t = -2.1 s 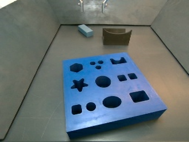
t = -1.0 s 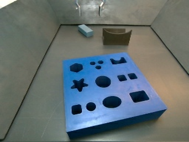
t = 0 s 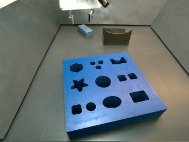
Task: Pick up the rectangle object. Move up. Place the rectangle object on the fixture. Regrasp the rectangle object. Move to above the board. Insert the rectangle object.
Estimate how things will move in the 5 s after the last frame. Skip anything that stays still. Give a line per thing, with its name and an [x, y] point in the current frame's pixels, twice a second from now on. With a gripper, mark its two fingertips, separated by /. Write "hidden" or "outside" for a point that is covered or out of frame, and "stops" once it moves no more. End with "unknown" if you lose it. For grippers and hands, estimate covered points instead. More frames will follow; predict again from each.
light blue rectangular block: [86, 31] [86, 31] [86, 31] [85, 31] [85, 31] [85, 31] [85, 31] [85, 28] [86, 22] [85, 14] [85, 5]
gripper: [90, 22]/[75, 24] [94, 23]/[80, 25] [96, 25]/[83, 27] [93, 29]/[79, 31] [87, 30]/[79, 31] [88, 30]/[82, 31] [87, 30]/[81, 31] [86, 27]/[80, 28] [87, 21]/[80, 22] [87, 13]/[80, 14] [86, 3]/[79, 4]

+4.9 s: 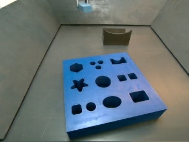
light blue rectangular block: [85, 7] [86, 0] [93, 0] [99, 0] [105, 1] [114, 1] [119, 2] [119, 8] [118, 14] [118, 22] [117, 30]
gripper: [86, 5]/[79, 6] outside outside outside outside [119, 1]/[110, 2] [123, 2]/[114, 2] [123, 2]/[114, 2] [121, 14]/[113, 14] [120, 28]/[113, 28] [120, 33]/[113, 33]

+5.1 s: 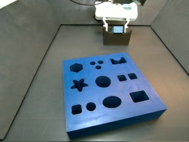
gripper: [123, 34]/[109, 33] [127, 25]/[110, 25] [129, 13]/[111, 12] [133, 3]/[113, 1] [136, 1]/outside [135, 2]/outside [135, 2]/outside [134, 2]/outside [133, 1]/outside outside outside

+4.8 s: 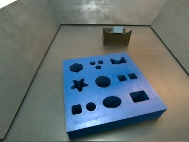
light blue rectangular block: [117, 32] [117, 32] [117, 32] [117, 32] [117, 32] [117, 32] hidden hidden [116, 17] [116, 10] [115, 1]
gripper: outside outside outside outside [127, 14]/[108, 14] [125, 26]/[108, 26] [125, 31]/[108, 32] [119, 33]/[112, 34] [119, 26]/[111, 26] [119, 13]/[111, 13] outside

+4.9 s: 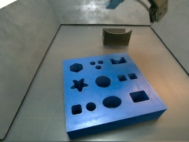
light blue rectangular block: [115, 1] hidden hidden [104, 0] [100, 8] [98, 13] [98, 16] [99, 19] [104, 29] [110, 43] [120, 48]
gripper: [120, 1]/[111, 1] outside outside outside [106, 14]/[91, 12] [106, 16]/[91, 14] [107, 17]/[91, 16] [107, 17]/[91, 16] [113, 38]/[97, 36] [121, 51]/[105, 49] [127, 56]/[112, 54]

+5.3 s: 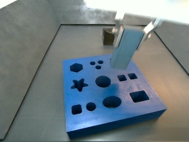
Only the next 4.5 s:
light blue rectangular block: [127, 47] [137, 45] [144, 44] [150, 51] [152, 65] [156, 68] [159, 72] [159, 78] [156, 80] [154, 80]
gripper: [134, 48]/[119, 46] [144, 40]/[127, 38] [151, 44]/[135, 42] [157, 49]/[142, 48] [161, 66]/[146, 65] [166, 66]/[151, 66] [168, 69]/[154, 69] [168, 79]/[154, 80] [162, 79]/[148, 81] [160, 81]/[145, 83]

